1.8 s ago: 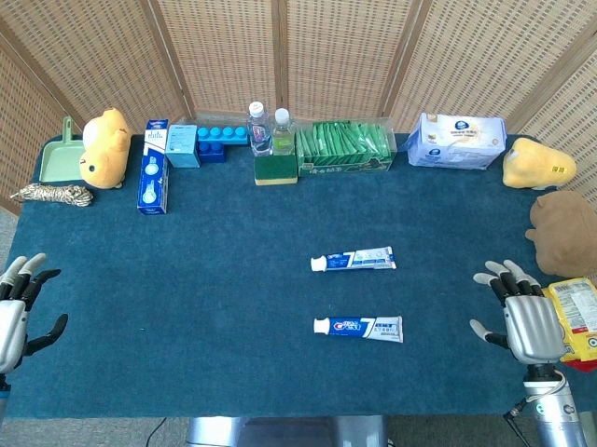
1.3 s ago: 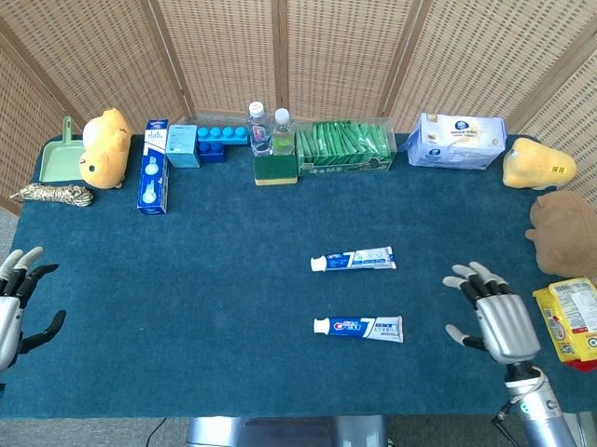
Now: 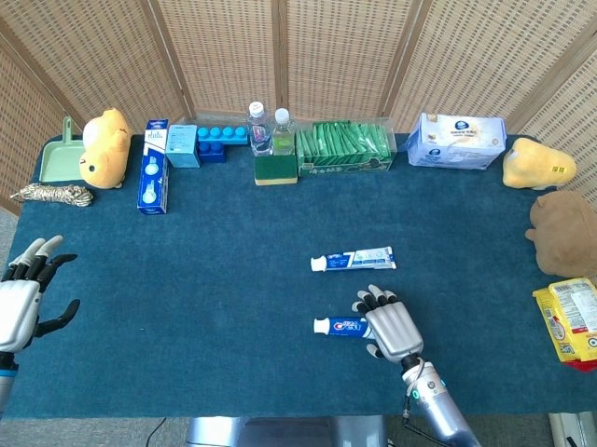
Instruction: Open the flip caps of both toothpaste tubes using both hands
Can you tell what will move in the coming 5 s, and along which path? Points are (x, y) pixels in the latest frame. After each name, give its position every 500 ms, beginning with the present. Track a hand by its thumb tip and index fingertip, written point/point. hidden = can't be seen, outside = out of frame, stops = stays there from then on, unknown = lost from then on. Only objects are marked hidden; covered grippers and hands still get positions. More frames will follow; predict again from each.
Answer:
blue Crest toothpaste tube: (359, 328) (359, 326) (356, 314) (356, 314) (352, 316) (353, 316) (360, 318) (354, 323) (340, 325) (325, 320) (320, 320)
left robot hand: (77, 301)/(76, 256) (75, 302)/(72, 257) (72, 303)/(68, 258) (72, 305)/(70, 260) (73, 309)/(71, 264) (83, 311)/(83, 266) (115, 309)/(121, 266) (153, 308)/(165, 267) (182, 306)/(196, 270) (219, 309)/(233, 278) (247, 311)/(261, 281)
right robot hand: (368, 346)/(354, 307) (363, 338)/(350, 302) (363, 325)/(351, 292) (365, 325)/(352, 295) (358, 326)/(349, 299) (358, 326)/(355, 301) (361, 327)/(364, 303) (354, 332)/(358, 307) (340, 334)/(344, 309) (327, 329)/(331, 306) (322, 329)/(327, 307)

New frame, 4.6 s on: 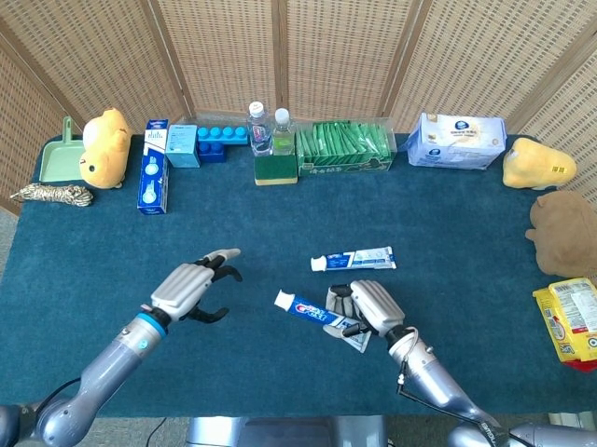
blue Crest toothpaste tube: (323, 318) (319, 320) (318, 321) (319, 321) (320, 321) (320, 321) (322, 318) (323, 311) (328, 307) (331, 303) (341, 311)
left robot hand: (227, 310)/(241, 279) (252, 311)/(267, 282) (269, 313)/(282, 286) (273, 314)/(284, 291) (274, 312)/(284, 293) (275, 310)/(283, 294) (273, 310)/(280, 294) (266, 306)/(273, 291) (264, 308)/(271, 294) (263, 307)/(271, 292) (229, 296)/(238, 276)
right robot hand: (325, 328)/(329, 305) (321, 329)/(326, 307) (319, 330)/(324, 309) (320, 330)/(325, 309) (322, 330)/(326, 309) (322, 330)/(327, 310) (324, 326)/(330, 307) (328, 319)/(334, 301) (331, 314)/(338, 299) (334, 311)/(341, 295) (345, 318)/(352, 303)

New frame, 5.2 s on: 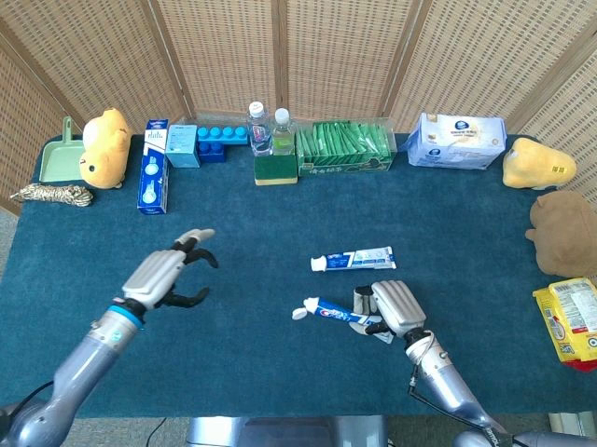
blue Crest toothpaste tube: (347, 317) (356, 322) (359, 318) stops
blue and white toothpaste tube: (354, 260) (354, 260) (354, 260) (354, 260) (354, 260) (354, 260) (354, 260) (354, 260) (353, 260) (348, 262) (355, 276)
left robot hand: (206, 290)/(216, 266) (152, 285)/(158, 259) (132, 288)/(138, 259) (114, 291)/(116, 252) (96, 292)/(96, 249) (97, 294)/(97, 250) (94, 296)/(94, 252) (94, 298)/(94, 252) (92, 300)/(91, 255) (92, 302)/(91, 255) (118, 295)/(118, 250)
right robot hand: (351, 324)/(358, 309) (365, 329)/(362, 309) (383, 326)/(364, 294) (374, 307)/(362, 270) (369, 291)/(352, 249) (354, 280)/(337, 242) (356, 273)/(343, 243) (360, 272)/(348, 244) (359, 270)/(348, 246) (352, 270)/(347, 249) (355, 282)/(357, 261)

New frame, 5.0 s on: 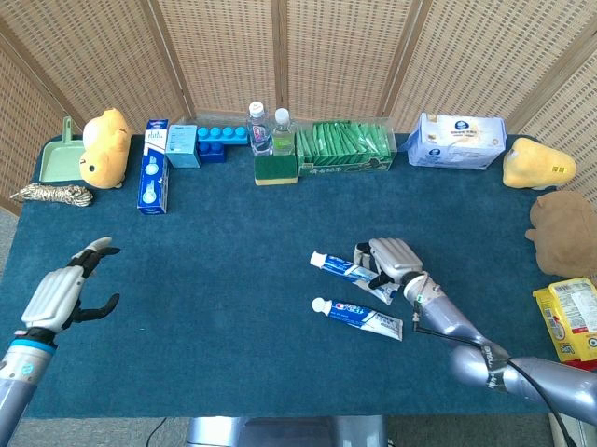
blue and white toothpaste tube: (355, 276) (351, 288) (334, 295) (324, 301) (320, 304) (315, 307) (315, 308) (315, 305) (318, 304) (320, 302) (322, 299)
left robot hand: (118, 295)/(118, 250) (178, 282)/(188, 243) (230, 285)/(245, 251) (255, 287)/(270, 258) (266, 292)/(281, 264) (274, 293)/(287, 270) (278, 293)/(289, 276) (278, 293)/(285, 277) stops
right robot hand: (355, 282)/(357, 261) (351, 296)/(354, 274) (338, 303)/(338, 280) (331, 310)/(330, 287) (326, 312)/(325, 291) (322, 315)/(321, 293) (320, 316)/(320, 294) (322, 314)/(322, 292) (324, 310)/(325, 291) (326, 307)/(327, 289) (330, 302)/(331, 285)

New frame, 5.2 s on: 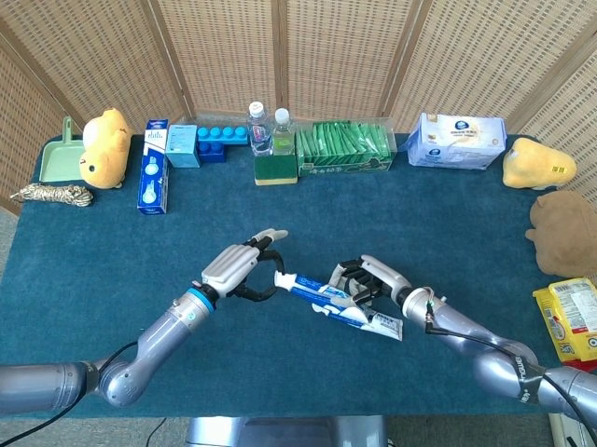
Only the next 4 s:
blue and white toothpaste tube: (323, 297) (329, 286) (334, 284) (341, 283) (349, 269) stops
left robot hand: (275, 288)/(282, 273) (271, 290)/(276, 276) (261, 287)/(271, 268) (200, 270)/(208, 244) (130, 290)/(135, 259) (91, 306)/(92, 272) (72, 318)/(71, 282) (68, 329)/(66, 292) (68, 332)/(65, 294)
right robot hand: (331, 300)/(332, 283) (336, 290)/(339, 275) (339, 286)/(345, 273) (346, 285)/(351, 271) (361, 266)/(362, 249) (390, 263)/(388, 238) (440, 281)/(435, 255) (467, 305)/(464, 281) (475, 314)/(472, 291)

